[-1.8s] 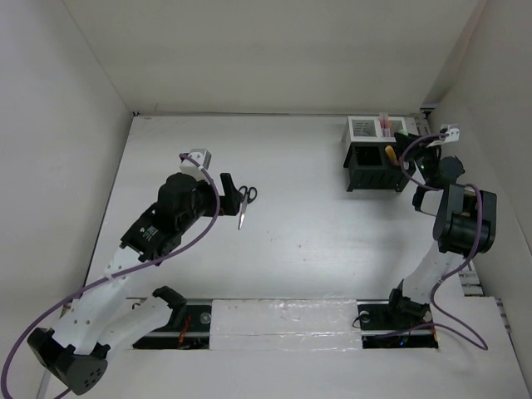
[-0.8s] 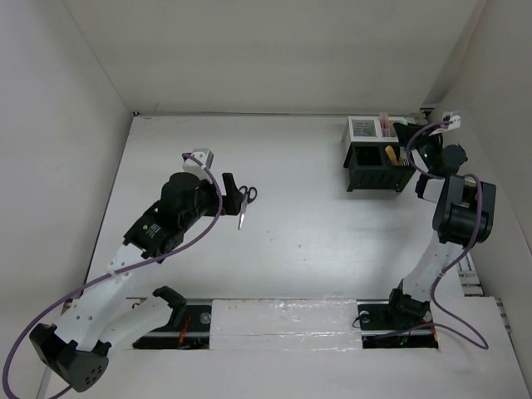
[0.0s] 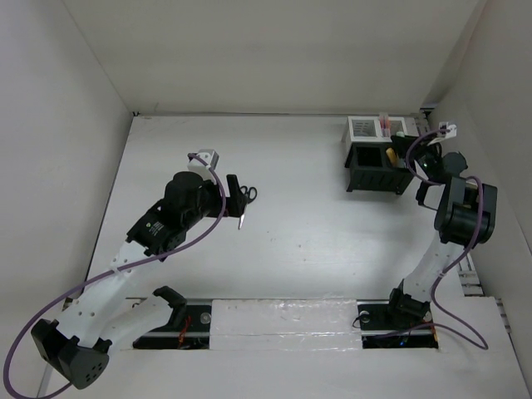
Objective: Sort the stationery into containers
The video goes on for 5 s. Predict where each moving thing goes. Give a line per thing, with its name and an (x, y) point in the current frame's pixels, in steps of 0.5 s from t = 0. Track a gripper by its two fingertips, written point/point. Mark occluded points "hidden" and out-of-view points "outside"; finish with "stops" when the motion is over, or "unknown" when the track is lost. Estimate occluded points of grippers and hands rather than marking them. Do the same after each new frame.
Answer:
black-handled scissors: (245, 204) (245, 204) (245, 204) (245, 204) (245, 204) (245, 204) (245, 204) (245, 204) (243, 201) (246, 202) (264, 197)
green highlighter: (400, 142) (399, 152) (399, 156) hidden (399, 156) stops
robot's left gripper: (216, 195)/(247, 198) (217, 195)/(248, 199) (211, 194)/(242, 195) (216, 194)/(247, 188) (225, 205)/(253, 198) (224, 192)/(247, 185) (217, 197)/(237, 190) (221, 198)/(240, 191) (229, 193)/(230, 192) (229, 195)/(230, 195) (252, 182)/(253, 181)
robot's right gripper: (392, 136)/(396, 135) (390, 141)/(399, 139) (388, 134)/(406, 128) (323, 113)/(353, 100) (325, 146)/(354, 134) (312, 158)/(338, 145) (305, 163)/(330, 150) (302, 165)/(326, 152) (303, 164)/(328, 151) (303, 173)/(321, 160) (283, 191)/(292, 177)

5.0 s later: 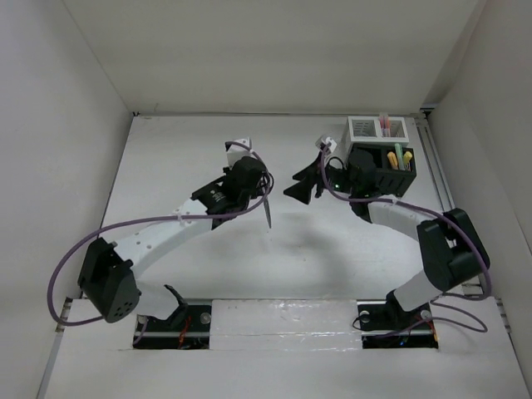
black-handled scissors: (265, 197) (269, 194) (269, 194) (269, 191) (271, 188) (274, 189) (280, 183) (353, 135) (373, 129) hidden hidden
robot's left gripper: (252, 182)/(253, 181) (256, 178)/(257, 178) (253, 181)/(255, 181) (252, 177)/(253, 177) (254, 177)/(256, 177) (259, 175)/(260, 175) (248, 177)/(271, 177) (215, 188)/(250, 182) (212, 203)/(246, 203) (215, 202)/(248, 204) (216, 202)/(249, 206)
robot's right gripper: (283, 191)/(292, 177) (272, 204)/(273, 201) (278, 196)/(276, 185) (272, 191)/(276, 177) (270, 190)/(275, 175) (268, 188)/(271, 179) (268, 183)/(268, 181) (343, 134)/(345, 132) (371, 129)/(373, 127) (368, 136)/(370, 134) (362, 154)/(376, 142)

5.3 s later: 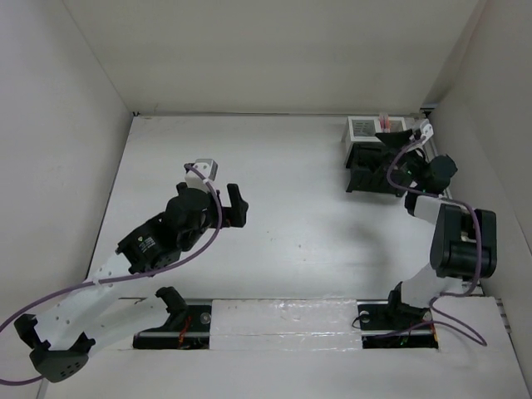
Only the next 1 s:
robot's left gripper: (213, 201)/(246, 203) (166, 204)/(199, 188) (130, 215)/(158, 193)
robot's right gripper: (358, 149)/(374, 133) (333, 149)/(365, 136) (371, 202)/(404, 189)

